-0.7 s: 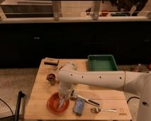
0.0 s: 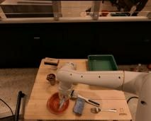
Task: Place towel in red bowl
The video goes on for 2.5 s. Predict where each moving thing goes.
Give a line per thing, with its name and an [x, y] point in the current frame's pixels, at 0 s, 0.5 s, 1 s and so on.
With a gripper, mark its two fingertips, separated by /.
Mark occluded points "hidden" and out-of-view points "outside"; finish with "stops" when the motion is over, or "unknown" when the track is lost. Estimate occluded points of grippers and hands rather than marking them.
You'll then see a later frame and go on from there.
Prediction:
small gray towel: [62, 102] [63, 103] [61, 103] [58, 102] stops
robot's right gripper: [63, 99]/[62, 99] [64, 100]/[63, 100] [64, 100]/[56, 100] [65, 98]/[48, 99] [66, 98]/[48, 99] [67, 96]/[50, 97]

